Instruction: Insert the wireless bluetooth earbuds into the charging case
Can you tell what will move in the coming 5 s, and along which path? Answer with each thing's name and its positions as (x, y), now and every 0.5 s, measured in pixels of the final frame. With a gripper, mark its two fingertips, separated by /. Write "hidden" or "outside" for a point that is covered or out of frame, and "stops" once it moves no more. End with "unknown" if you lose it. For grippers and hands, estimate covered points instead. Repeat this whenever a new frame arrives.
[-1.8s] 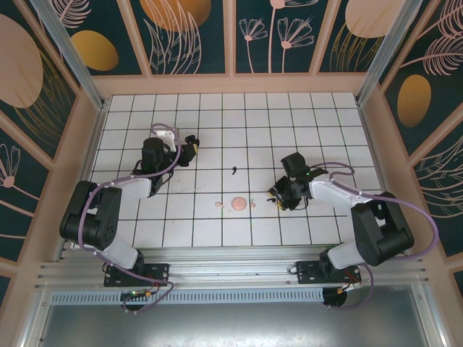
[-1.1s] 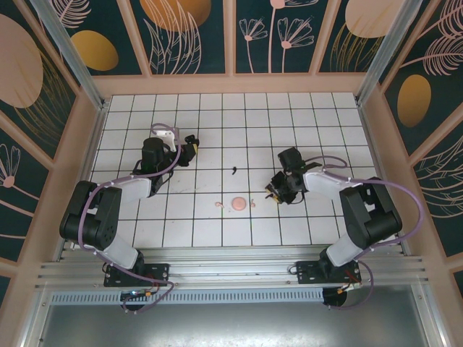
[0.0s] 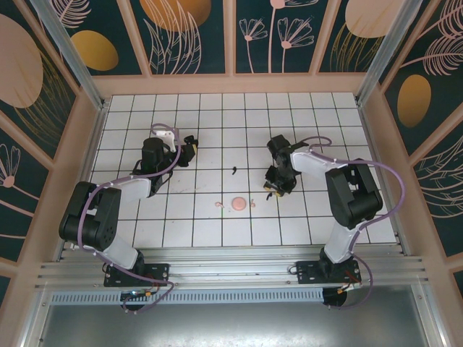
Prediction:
black charging case: (191, 142) (191, 142) (191, 142) (197, 145) (216, 155) (234, 164) (238, 164) (239, 159) (239, 157) stops
black earbud: (269, 196) (268, 196) (268, 196) (268, 193) (265, 181) (260, 171) hidden hidden hidden hidden (242, 156)
robot's left gripper: (191, 147)/(193, 147) (191, 147)/(193, 147) (191, 147)/(193, 147) (191, 148)/(194, 148) (216, 161)/(218, 162) (232, 172)/(234, 173) (236, 168)/(237, 170) (237, 163)/(238, 165) stops
robot's right gripper: (269, 190)/(275, 193) (268, 193)/(273, 195) (268, 193)/(273, 196) (269, 193)/(273, 195) (268, 177)/(271, 179) (259, 160)/(262, 162) (245, 152)/(248, 152) (245, 152)/(248, 152) (244, 153)/(247, 154) (242, 155)/(247, 155) (246, 147)/(255, 148)

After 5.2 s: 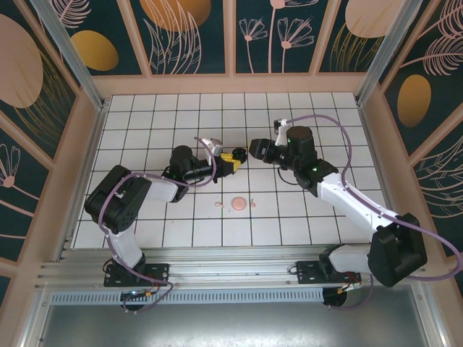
black charging case: (239, 155) (218, 151) (200, 150) (195, 151) (195, 151) (196, 152) (204, 156) (226, 164) (237, 162) (237, 160) (237, 159)
black earbud: (242, 156) (221, 153) (202, 151) (198, 152) (198, 152) (198, 152) (207, 157) (228, 165) (239, 165) hidden hidden
robot's left gripper: (237, 160)/(239, 162) (217, 157)/(219, 159) (197, 155)/(200, 156) (194, 157)/(197, 157) (194, 157)/(197, 158) (194, 157)/(197, 158) (200, 162)/(202, 163) (224, 167)/(225, 169) (234, 166)/(235, 168) (235, 165)/(236, 167) (236, 162)/(237, 164)
robot's right gripper: (250, 144)/(259, 146) (246, 146)/(255, 149) (232, 152)/(240, 152) (231, 163)/(239, 164) (232, 169)/(238, 170) (234, 170)/(238, 170) (241, 171)/(245, 171) (253, 151)/(257, 150) (245, 149)/(249, 148) (240, 154)/(244, 152) (237, 154)/(240, 152)

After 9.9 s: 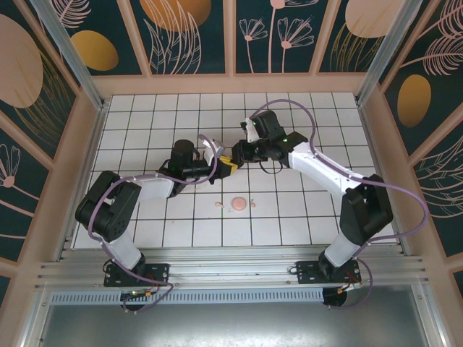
black charging case: (237, 160) (237, 157) (236, 154) (235, 155) (235, 157) (235, 158) (235, 159) (235, 158) (235, 156) (236, 153) (235, 151)
robot's right gripper: (234, 155)/(237, 155) (237, 155)/(240, 155) (238, 153)/(241, 153) (241, 147)/(247, 147) (232, 150)/(240, 149) (229, 152)/(238, 152) (229, 154)/(237, 153) (230, 155)/(237, 154) (232, 154)/(237, 154) (236, 150)/(240, 150) (237, 148)/(241, 148)

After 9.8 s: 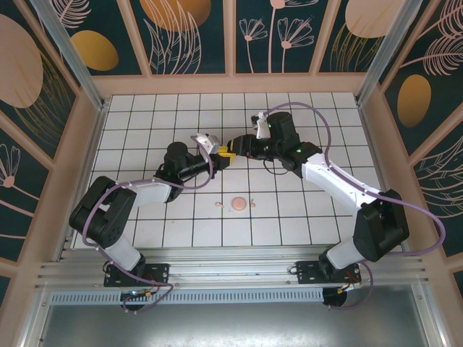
robot's right gripper: (232, 146)/(238, 148) (234, 143)/(241, 145) (236, 145)/(241, 146) (236, 150)/(241, 151) (236, 151)/(239, 152) (235, 150)/(238, 151) (234, 150)/(237, 151) (233, 150)/(236, 151) (232, 150)/(235, 151) (233, 147)/(237, 148) (243, 140)/(249, 140)

